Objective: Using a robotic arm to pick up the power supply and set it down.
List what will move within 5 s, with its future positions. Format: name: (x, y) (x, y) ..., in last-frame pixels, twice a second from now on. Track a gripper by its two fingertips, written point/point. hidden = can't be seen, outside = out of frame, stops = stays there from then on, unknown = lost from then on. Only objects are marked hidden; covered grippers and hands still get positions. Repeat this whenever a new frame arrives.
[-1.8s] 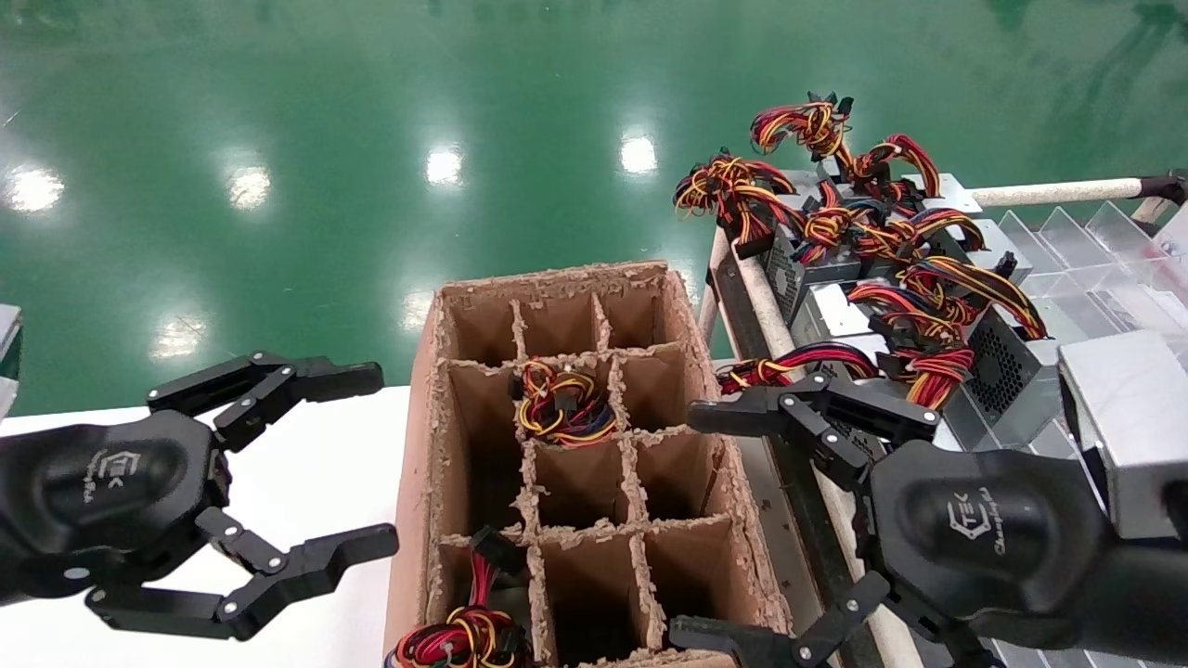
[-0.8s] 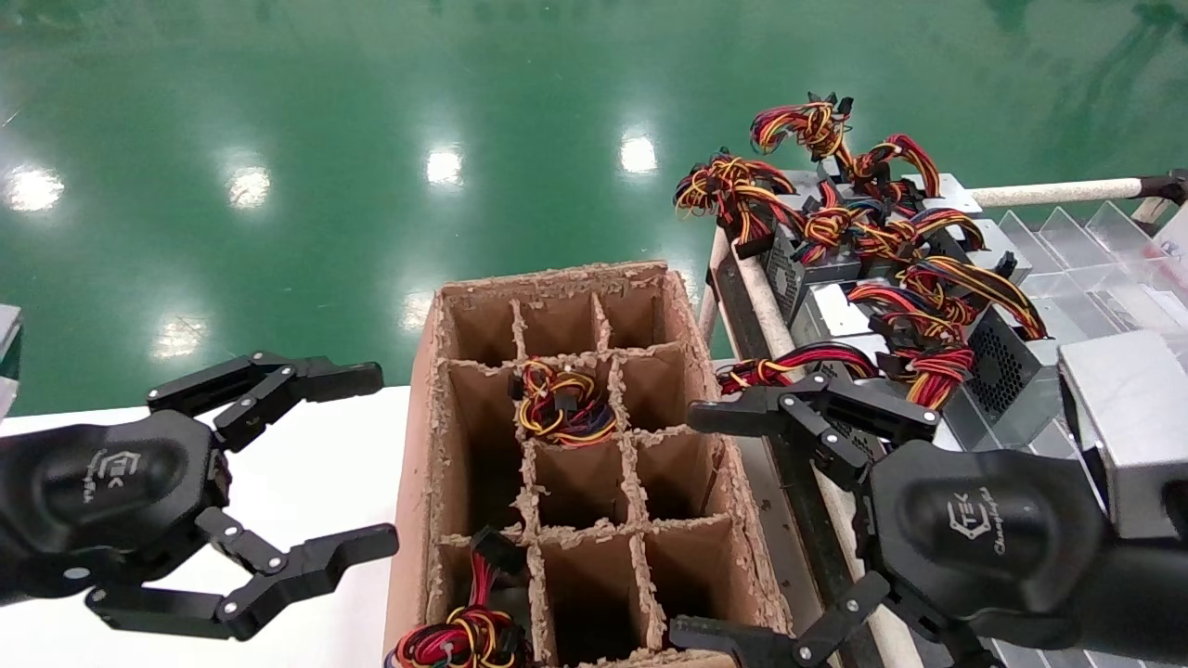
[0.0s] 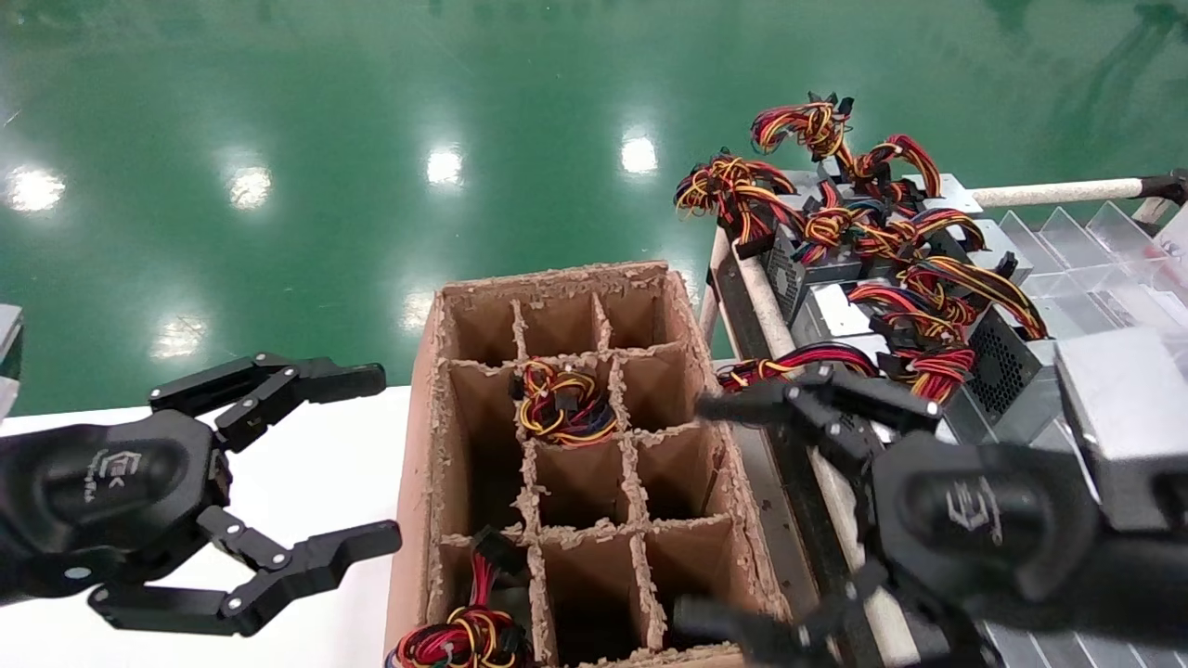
grey power supply with coloured cables: (568, 410) (568, 410) (568, 410) (568, 408) (568, 406) (570, 400) (606, 333) (752, 233) (949, 204) (1103, 239) (1147, 367)
robot's left gripper: (392, 527)/(380, 371) (402, 510)/(391, 380) (416, 472)/(409, 406) (418, 445)/(416, 428) stops
robot's right gripper: (695, 551)/(713, 411) (629, 451)/(652, 350) (595, 459)/(607, 369) (587, 427)/(599, 357) (595, 409)/(602, 376) (594, 375)/(596, 365) (629, 236)/(631, 231) outside outside outside outside

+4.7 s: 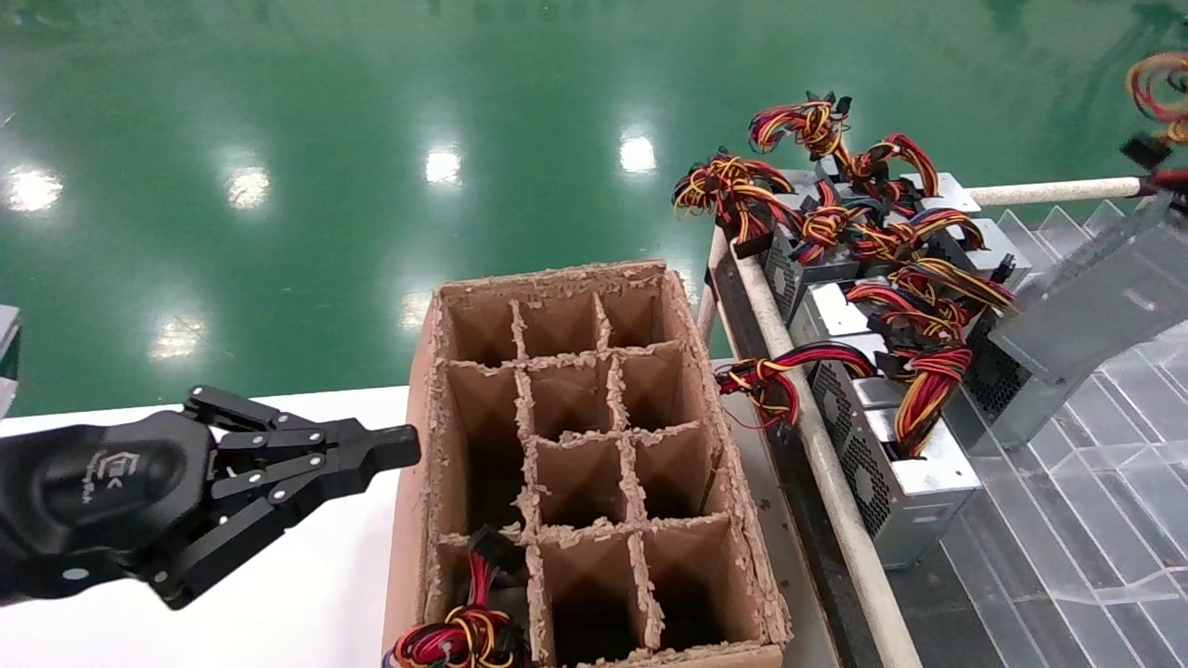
grey power supply with coloured cables: (1103, 278) (1177, 427) (1127, 501) (1080, 505) (1058, 443) (1049, 473) (1045, 477) (1047, 485) stops
robot's right gripper: outside outside outside outside outside (1154, 363)/(1156, 357) (1136, 375)/(1138, 368) (1124, 422)/(1127, 393) (1169, 482)/(1171, 406) outside outside

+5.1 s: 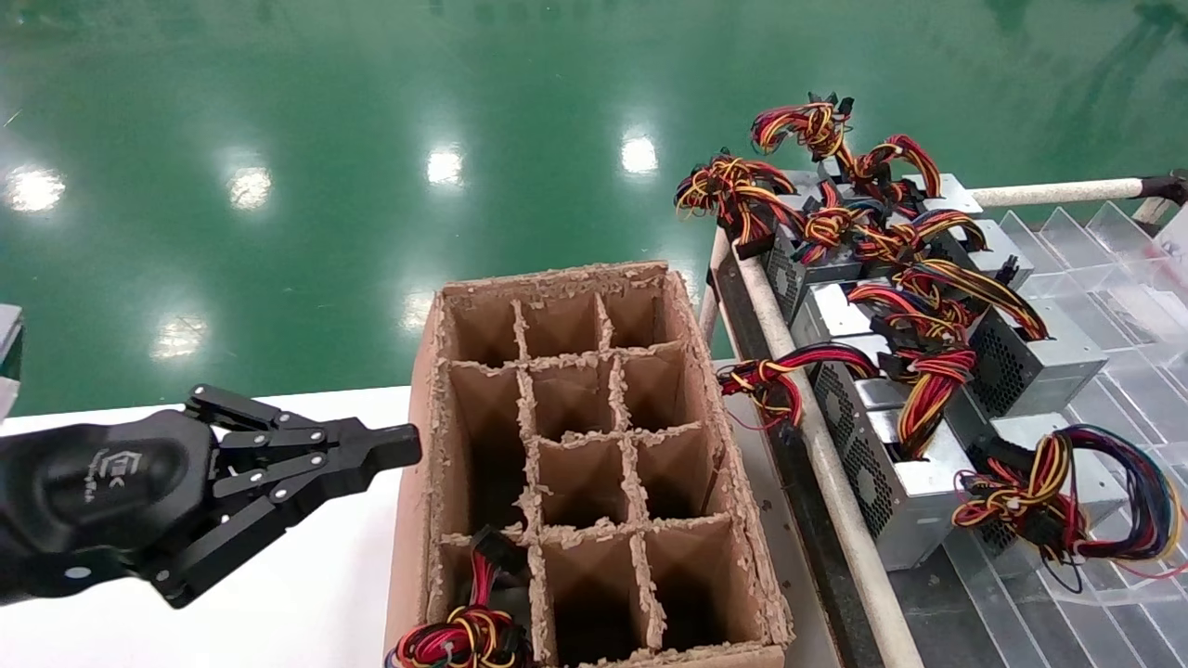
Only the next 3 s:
robot's left gripper: (418, 440)/(417, 433) (418, 440)/(417, 432) (418, 453)/(415, 421) (411, 489)/(402, 393) (396, 521)/(384, 374) (391, 529)/(379, 370) (391, 529)/(379, 370)
robot's right gripper: outside (1087, 372)/(1134, 260) (945, 419)/(971, 302) (830, 487)/(845, 357) (732, 583)/(740, 425) (700, 622)/(707, 451) (707, 613)/(714, 445)

